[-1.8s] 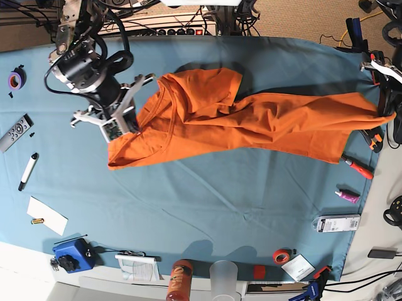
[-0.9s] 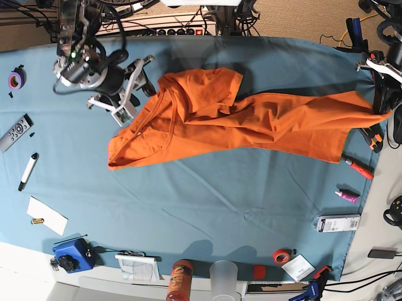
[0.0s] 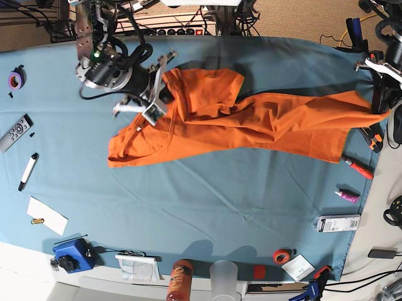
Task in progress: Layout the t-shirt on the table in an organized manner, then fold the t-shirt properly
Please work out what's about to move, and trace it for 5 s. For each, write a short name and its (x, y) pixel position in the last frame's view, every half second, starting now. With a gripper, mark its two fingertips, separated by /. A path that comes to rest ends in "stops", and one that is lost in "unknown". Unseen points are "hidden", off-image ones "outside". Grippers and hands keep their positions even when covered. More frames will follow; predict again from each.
orange t-shirt: (234, 119) (234, 119) (234, 119) (234, 119) (237, 119) (239, 123) (236, 120) (228, 111) (219, 100) stops
robot's left gripper: (381, 116)/(380, 116) (381, 116)/(380, 116) (381, 116)/(380, 116) (381, 116)/(380, 116) (381, 116)/(379, 116) (381, 116)/(379, 116) (372, 106)/(370, 106) (379, 89)/(378, 89) (378, 99)/(377, 99) stops
robot's right gripper: (170, 90)/(170, 91) (140, 108)/(138, 109) (151, 84)/(140, 92) (162, 73)/(152, 81) (183, 64)/(179, 68) (179, 92)/(179, 93) (114, 134)/(113, 134) (46, 126)/(45, 126) (35, 147)/(34, 147) (84, 111)/(75, 114) (102, 88)/(92, 94)

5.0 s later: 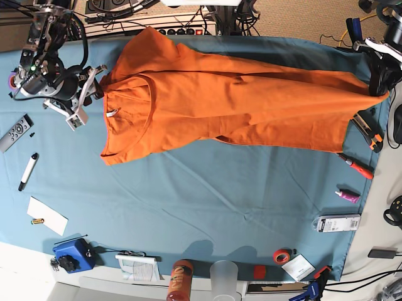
orange t-shirt: (219, 100) (220, 100) (225, 106) (221, 114) (207, 127) (198, 148) (189, 170) (187, 187) stops
robot's left gripper: (379, 98)/(378, 98) (379, 98)/(378, 98) (379, 98)/(378, 98) (375, 88)/(374, 88) (373, 116)/(372, 116) (353, 169)/(351, 169) (314, 232)/(312, 232) (301, 245)/(285, 243) (306, 241)/(292, 239) (371, 197)/(360, 197) (373, 183)/(362, 183)
robot's right gripper: (102, 88)/(92, 94) (119, 79)/(117, 81) (119, 109)/(117, 110) (60, 122)/(58, 122) (27, 164)/(25, 164) (35, 200)/(33, 200) (57, 231)/(55, 231) (63, 246)/(58, 245) (48, 250)/(43, 249) (19, 193)/(14, 191) (69, 127)/(61, 123)

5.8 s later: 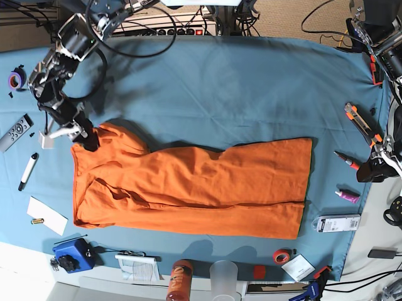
orange t-shirt: (187, 187) (187, 187) (187, 187) (187, 188) (187, 189) (186, 188) (180, 186) (176, 173) (173, 162) stops
robot's left gripper: (372, 184)/(362, 184) (338, 178)/(328, 177) (316, 144)/(305, 144) (309, 149)/(295, 150) (308, 154)/(295, 156) (291, 157)/(290, 157) (289, 172)/(289, 172) (304, 147)/(303, 147) (319, 139)/(319, 139) (311, 151)/(297, 151) (296, 148)/(285, 150)
robot's right gripper: (101, 144)/(96, 138) (103, 144)/(99, 140) (100, 143)/(96, 139) (97, 142)/(92, 138) (97, 142)/(92, 138) (95, 143)/(94, 143) (63, 166)/(62, 166) (67, 138)/(66, 138) (59, 117)/(58, 117) stops

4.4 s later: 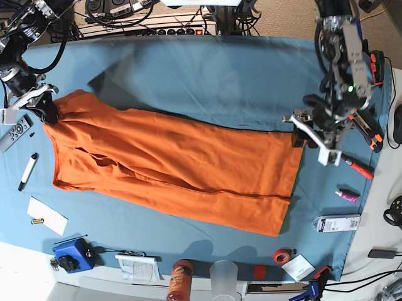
orange t-shirt: (173, 162) (172, 162) (178, 157) (185, 146) (189, 133) (191, 126) (189, 136) (187, 146) (186, 150) stops
robot's left gripper: (311, 150)/(297, 150) (300, 148)/(288, 150) (287, 143)/(287, 143) (303, 121)/(302, 121) (317, 97)/(316, 98) (316, 99)/(315, 99) (316, 121)/(315, 121) (325, 147)/(324, 147) (324, 166)/(323, 166) (329, 164)/(316, 166) (333, 163)/(318, 164)
robot's right gripper: (59, 117)/(58, 117) (59, 117)/(58, 117) (60, 121)/(59, 121) (66, 106)/(65, 106) (64, 87)/(63, 87) (63, 86)/(62, 87) (63, 108)/(61, 108) (80, 131)/(79, 131) (84, 138)/(83, 138) (86, 145)/(82, 144) (65, 157)/(61, 155)

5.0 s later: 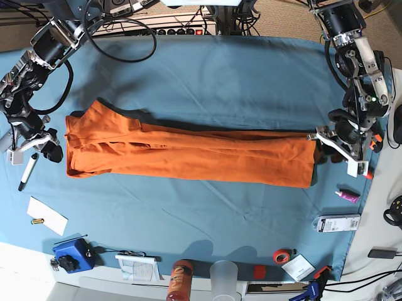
orange t-shirt: (185, 152) (184, 152) (183, 151) (183, 152) (183, 152) (178, 152) (170, 150) (164, 149) (157, 148) (151, 147) (147, 147)
robot's left gripper: (334, 164)/(319, 166) (313, 161)/(299, 162) (289, 156)/(288, 156) (311, 186)/(310, 186) (322, 168)/(310, 167) (314, 162)/(301, 160) (275, 155)/(272, 154) (305, 186)/(303, 186) (262, 180)/(260, 179) (180, 164)/(178, 162) (171, 174)/(159, 163)

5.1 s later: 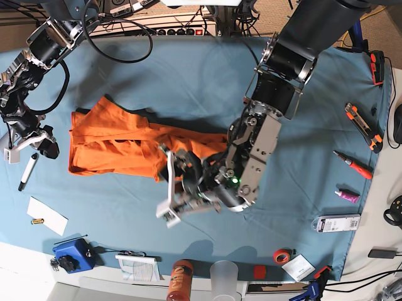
robot's left gripper: (173, 189)/(160, 176) (233, 175)/(220, 166) (236, 172)/(222, 163) (232, 171)/(219, 162) (225, 169)/(212, 160) (225, 169)/(212, 160) (225, 170)/(211, 161) (225, 162)/(211, 154) (225, 160)/(211, 152) (225, 160)/(211, 152) (219, 159)/(206, 150)
robot's right gripper: (60, 152)/(56, 151) (45, 155)/(42, 153) (72, 148)/(60, 145) (84, 125)/(72, 122) (96, 137)/(84, 131) (92, 134)/(86, 131) (78, 131)/(68, 129) (73, 132)/(63, 129) (86, 139)/(81, 134) (97, 140)/(96, 139) (60, 156)/(59, 156)

